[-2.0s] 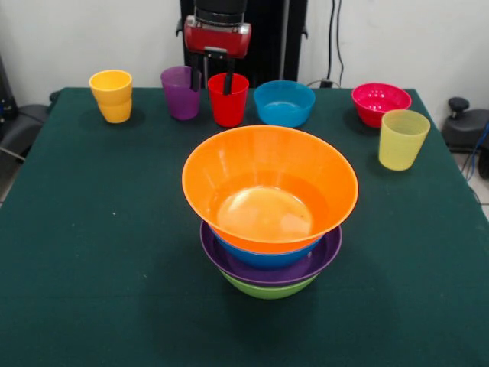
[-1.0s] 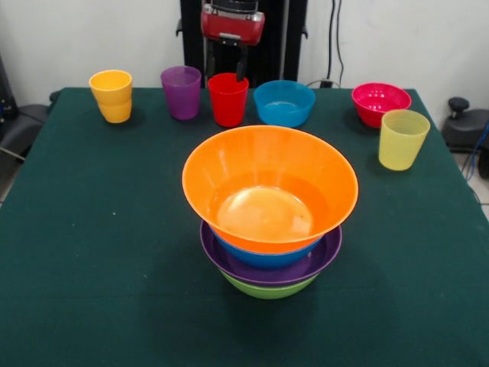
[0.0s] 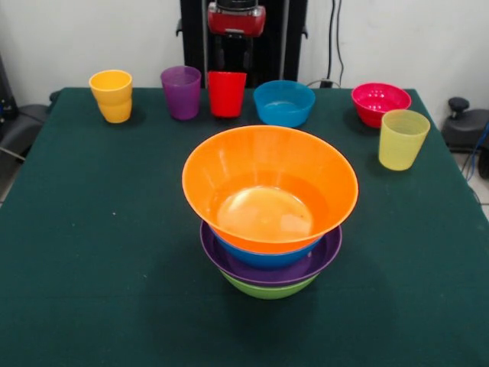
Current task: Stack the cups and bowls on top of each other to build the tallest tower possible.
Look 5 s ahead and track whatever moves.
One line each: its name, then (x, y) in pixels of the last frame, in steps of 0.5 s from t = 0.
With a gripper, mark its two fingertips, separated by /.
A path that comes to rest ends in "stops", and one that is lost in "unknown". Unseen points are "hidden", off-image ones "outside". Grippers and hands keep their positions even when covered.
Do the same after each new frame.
gripper: (246, 67)/(226, 65) (247, 54)/(228, 52) (251, 50)/(231, 49) (255, 50)/(235, 49) (258, 52)/(238, 51) (251, 55)/(231, 54) (246, 54)/(226, 54) (245, 57)/(226, 57) (244, 67)/(224, 66) (242, 75)/(222, 75) (242, 79)/(222, 79)

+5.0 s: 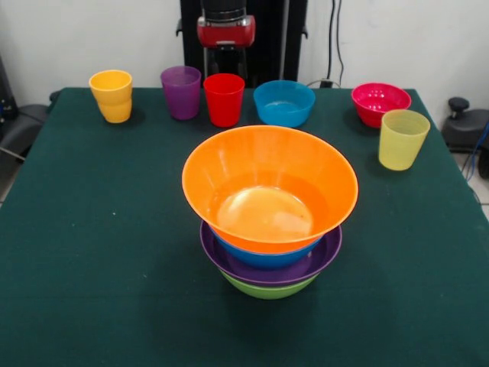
red cup: (224, 99) (224, 99) (224, 100) (221, 102) (213, 109) (206, 129) (202, 133) (198, 133) (193, 133) (184, 131) (169, 127)
gripper: (242, 79)/(222, 79) (242, 82)/(221, 82) (232, 84)/(229, 84) (227, 87)/(227, 87) (220, 86)/(220, 86) (209, 86)/(209, 86) (211, 86)/(211, 86) (211, 87)/(211, 87) (187, 84)/(187, 84) (160, 79)/(160, 79) (177, 89)/(177, 89)

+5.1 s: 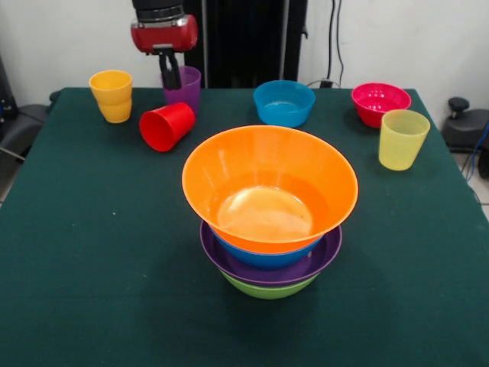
gripper: (177, 89)/(177, 89) (200, 89)/(200, 89) (191, 60)/(191, 60) (177, 47)/(177, 47) (206, 58)/(206, 58) (236, 68)/(236, 68) (227, 67)/(227, 67) (204, 63)/(204, 63) (189, 65)/(189, 65) (184, 72)/(184, 72) (187, 75)/(187, 75)

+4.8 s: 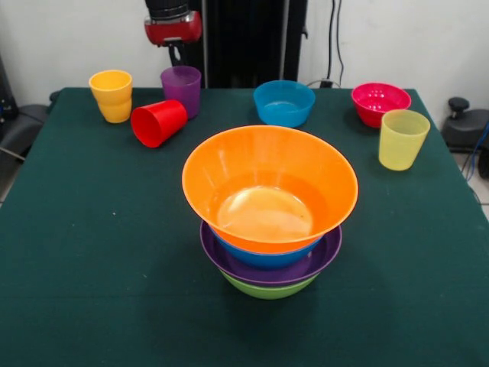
red cup: (158, 123) (158, 123) (158, 126) (160, 130) (170, 134) (173, 135) (162, 131) (150, 127) (143, 124) stops
purple cup: (181, 93) (181, 93) (181, 94) (183, 96) (192, 97) (211, 107) (219, 120) (213, 130) (209, 137) (211, 135) (214, 129)
gripper: (185, 74)/(185, 74) (189, 76)/(189, 76) (186, 79)/(186, 79) (183, 80)/(183, 80) (181, 82)/(181, 82) (185, 83)/(185, 83) (181, 83)/(181, 83) (172, 80)/(172, 80) (166, 84)/(166, 84) (150, 103)/(150, 103) (132, 123)/(132, 123)

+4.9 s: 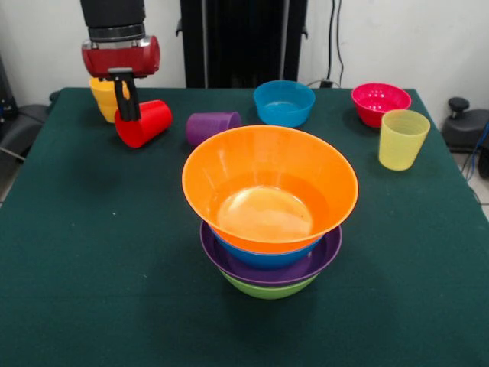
red cup: (143, 123) (144, 123) (143, 123) (143, 123) (143, 123) (143, 123) (143, 123) (144, 122) (147, 116) (153, 112) (157, 110)
gripper: (135, 120)/(135, 120) (114, 129)/(114, 129) (125, 138)/(125, 138) (146, 151)/(146, 151) (158, 153)/(153, 154) (165, 151)/(142, 155) (163, 149)/(141, 153) (154, 120)/(132, 124) (160, 112)/(139, 115) (168, 112)/(148, 116) (174, 113)/(154, 117)

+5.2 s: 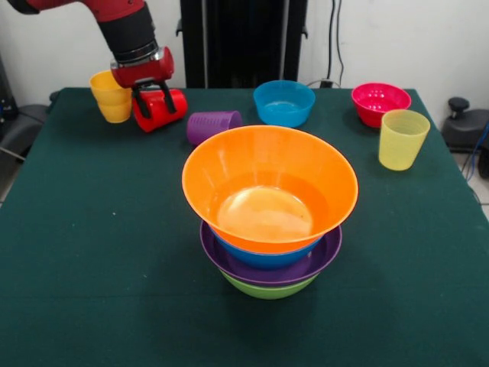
red cup: (159, 110) (161, 106) (153, 95) (142, 53) (136, 9) hidden (212, 3) (244, 24) (259, 67) (287, 133) (321, 209)
large orange bowl: (270, 188) (270, 188) (270, 188) (270, 188) (270, 188) (270, 188) (270, 188) (270, 188) (270, 188) (273, 190) (279, 193)
gripper: (174, 113)/(155, 117) (168, 113)/(165, 114) (170, 107)/(168, 107) (163, 59)/(163, 59) outside outside outside (276, 19)/(276, 19) (289, 65)/(289, 65) (320, 139)/(320, 139) (365, 231)/(365, 231)

